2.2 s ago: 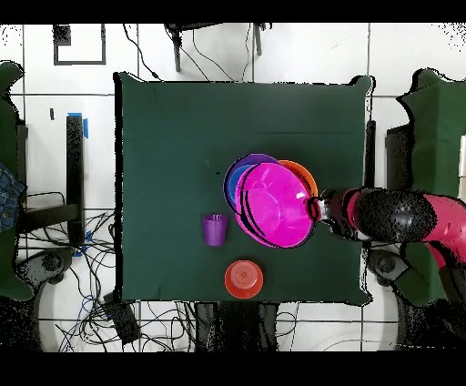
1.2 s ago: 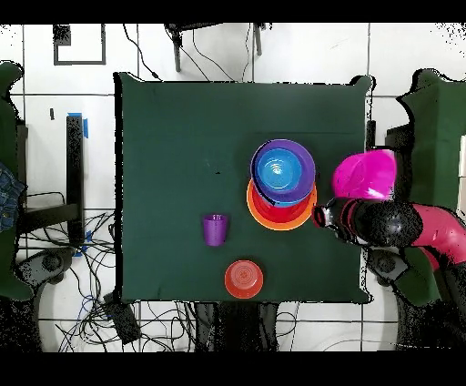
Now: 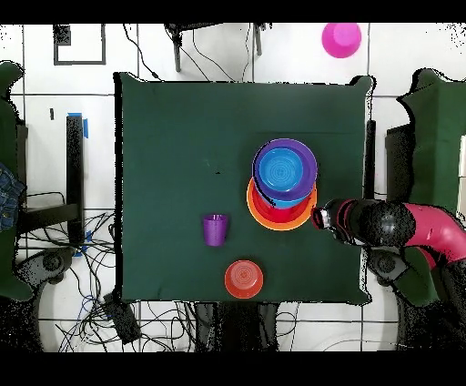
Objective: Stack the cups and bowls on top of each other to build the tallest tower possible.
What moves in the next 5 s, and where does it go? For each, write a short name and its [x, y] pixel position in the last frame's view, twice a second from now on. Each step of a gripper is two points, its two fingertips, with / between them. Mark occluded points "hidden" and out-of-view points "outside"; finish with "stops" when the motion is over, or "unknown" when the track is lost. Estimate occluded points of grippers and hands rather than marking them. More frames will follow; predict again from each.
gripper: [319, 210]/[319, 210] [315, 216]/[315, 216] [293, 234]/[293, 234] [259, 224]/[259, 224] [240, 214]/[240, 214] [238, 216]/[238, 216] [236, 218]/[236, 218] [221, 220]/[234, 213] [203, 201]/[215, 194] [204, 199]/[217, 194] [208, 211]/[221, 206]

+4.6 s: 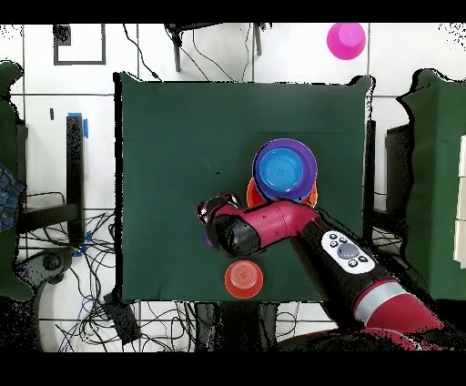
gripper: [204, 200]/[217, 194] [208, 211]/[221, 206] [208, 214]/[221, 209] [215, 197]/[228, 192] [210, 189]/[225, 185] [203, 194]/[217, 190] [207, 221]/[222, 217] [214, 236]/[228, 233] [214, 247]/[227, 244] [213, 250]/[226, 247] [214, 245]/[227, 243]

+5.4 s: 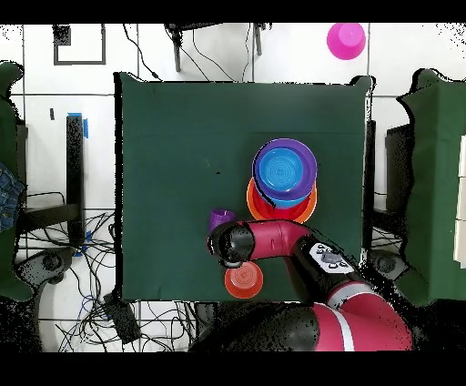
purple cup: [221, 225] [221, 222] [219, 221] [217, 220] [216, 220] [216, 220] [216, 220] [216, 220] [216, 219] [215, 213] [215, 186]
gripper: [219, 243]/[231, 241] [219, 241]/[232, 239] [215, 232]/[228, 230] [209, 221]/[222, 220] [208, 222]/[222, 220] [208, 222]/[221, 220] [212, 217]/[226, 216] [212, 217]/[226, 216] [212, 216]/[226, 215] [213, 211]/[226, 210] [209, 179]/[223, 176]

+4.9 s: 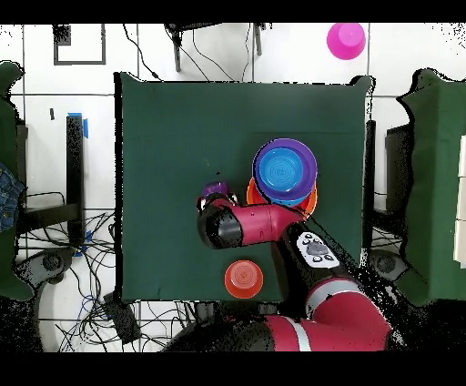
purple cup: [215, 195] [217, 151] [219, 133] [221, 125] [222, 125] [226, 135] [229, 147] stops
gripper: [210, 193]/[224, 191] [210, 144]/[224, 142] [212, 127]/[226, 125] [215, 123]/[229, 121] [216, 123]/[230, 121] [222, 128]/[236, 128] [222, 154]/[236, 155] [217, 172]/[230, 173] [216, 176]/[229, 177] [224, 161]/[238, 162] [235, 128]/[250, 128]

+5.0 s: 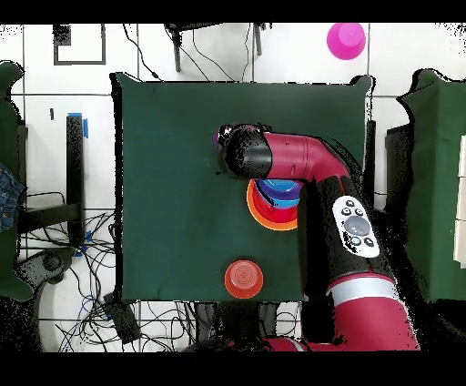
gripper: [235, 128]/[250, 128] [237, 112]/[252, 112] [235, 119]/[249, 120] [228, 132]/[242, 133] [224, 138]/[237, 139] [220, 137]/[234, 137] [226, 124]/[240, 125] [227, 113]/[242, 114] [215, 114]/[230, 114] [212, 125]/[227, 125] [212, 134]/[227, 135]

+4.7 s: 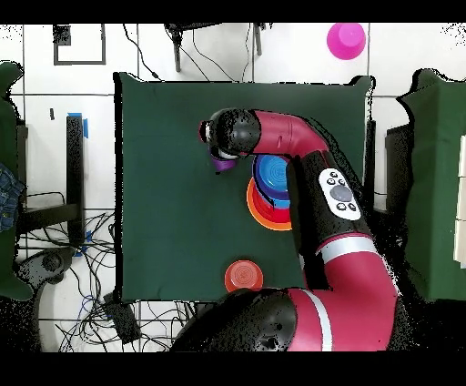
purple cup: [221, 156] [221, 156] [221, 156] [221, 156] [221, 156] [221, 157] [221, 160] [224, 165] [224, 193] [224, 204] [224, 211]
gripper: [212, 131]/[226, 131] [213, 133]/[228, 133] [213, 132]/[227, 132] [209, 129]/[224, 130] [205, 131]/[219, 131] [202, 139]/[215, 140] [201, 144]/[214, 144] [203, 148]/[216, 148] [202, 177]/[215, 178] [204, 209]/[217, 210] [205, 211]/[219, 212]

